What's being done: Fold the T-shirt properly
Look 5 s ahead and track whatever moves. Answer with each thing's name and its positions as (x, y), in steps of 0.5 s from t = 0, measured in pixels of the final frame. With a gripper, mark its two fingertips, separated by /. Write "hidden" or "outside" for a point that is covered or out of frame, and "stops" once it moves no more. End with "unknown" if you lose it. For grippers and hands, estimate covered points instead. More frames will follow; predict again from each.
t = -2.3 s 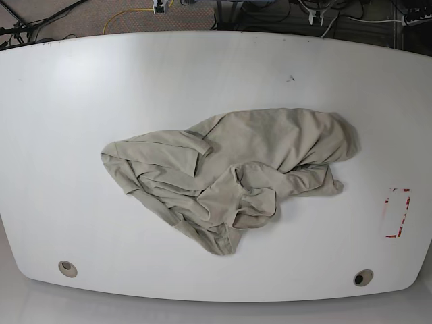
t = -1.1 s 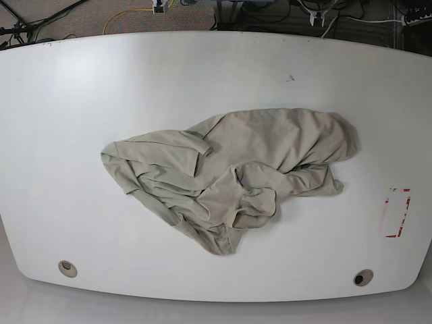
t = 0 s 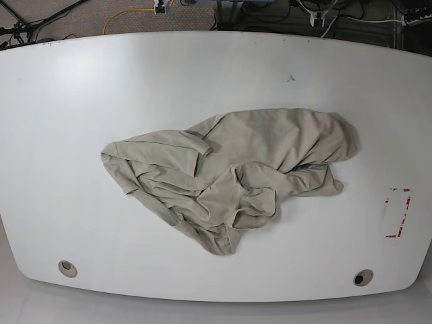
robot's left gripper: (318, 11)/(299, 9) (318, 9)/(299, 7) (318, 10)/(299, 9) (319, 13)/(300, 12) (319, 13)/(300, 11) (322, 17)/(303, 15) (326, 13)/(306, 12) (324, 15)/(304, 13) (328, 22)/(308, 20) (328, 10)/(308, 8) (333, 15)/(312, 13)

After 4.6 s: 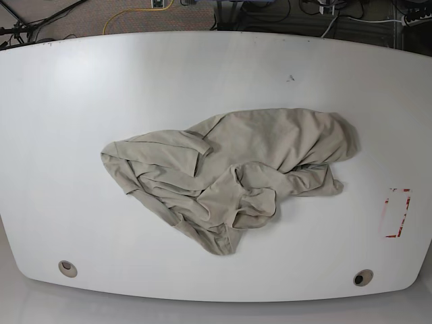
robot's left gripper: (329, 10)/(308, 8) (334, 13)/(313, 11) (343, 15)/(321, 11) (348, 17)/(325, 11) (351, 24)/(326, 17) (356, 46)/(330, 40) (355, 53)/(328, 46) (357, 74)/(329, 67) (363, 91)/(335, 86) (368, 110)/(338, 105) (367, 112)/(334, 106)
robot's right gripper: outside outside outside outside outside (135, 11)/(130, 11) (132, 20)/(127, 21) (130, 46)/(125, 46) (130, 65)/(125, 65) (130, 88)/(124, 88) (141, 89)/(125, 89)

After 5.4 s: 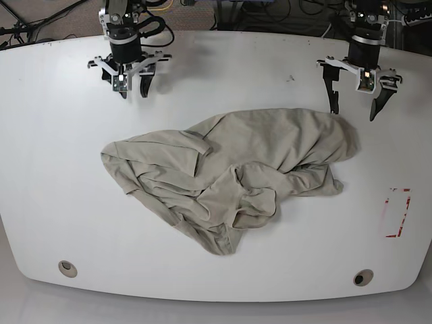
robot's left gripper: (370, 122)/(337, 116) (368, 130)/(337, 124) (363, 132)/(332, 126) (363, 135)/(332, 129) (365, 135)/(333, 130) (367, 134)/(336, 128) (370, 135)/(339, 130) (360, 136)/(328, 130) (363, 137)/(331, 131) (367, 134)/(336, 130) (368, 134)/(337, 129)
robot's right gripper: (142, 99)/(125, 99) (146, 117)/(124, 117) (151, 136)/(127, 135) (149, 152)/(126, 152) (149, 159)/(126, 160) (148, 167)/(125, 167) (136, 155)/(115, 150) (133, 150)/(112, 146) (133, 152)/(111, 148) (123, 148)/(104, 140) (131, 147)/(111, 140)

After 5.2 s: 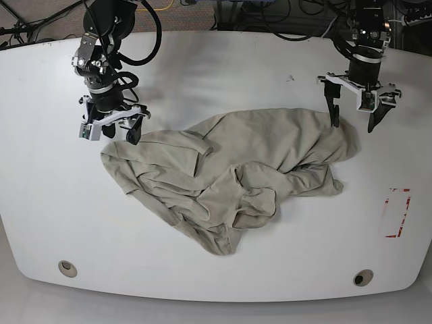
beige T-shirt: (232, 171) (232, 171) (232, 171) (232, 171) (232, 171) (232, 171) (232, 171) (231, 171) (231, 169) (229, 166) (226, 162)
robot's left gripper: (368, 134)/(337, 130) (370, 134)/(339, 129) (372, 134)/(341, 130) (375, 134)/(343, 130) stops
robot's right gripper: (133, 145)/(113, 139) (143, 125)/(124, 120) (166, 126)/(146, 123) (140, 141)/(123, 133) (150, 151)/(133, 143) (167, 153)/(149, 147) (161, 147)/(143, 141) (168, 149)/(151, 143) (163, 144)/(155, 141) (161, 134)/(160, 134) (159, 129)/(158, 129)

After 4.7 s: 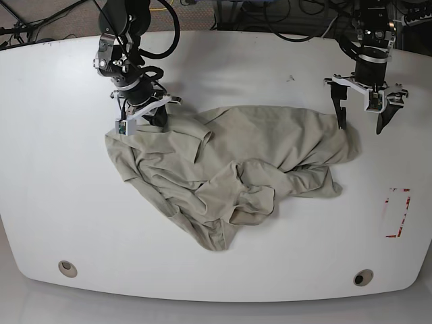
beige T-shirt: (227, 164) (225, 161) (225, 161) (223, 160) (222, 159) (221, 157) stops
robot's left gripper: (377, 136)/(345, 132) (379, 137)/(347, 133) (376, 142)/(344, 140) (370, 145)/(340, 141) (371, 149)/(342, 148) (369, 149)/(339, 149) (366, 146)/(338, 145) (358, 149)/(333, 145) (356, 147)/(325, 141) (349, 144)/(321, 139) (354, 143)/(327, 141)
robot's right gripper: (162, 128)/(161, 127) (157, 126)/(156, 126) (154, 131)/(153, 131) (148, 134)/(148, 134) (146, 128)/(145, 128) (146, 121)/(145, 121) stops

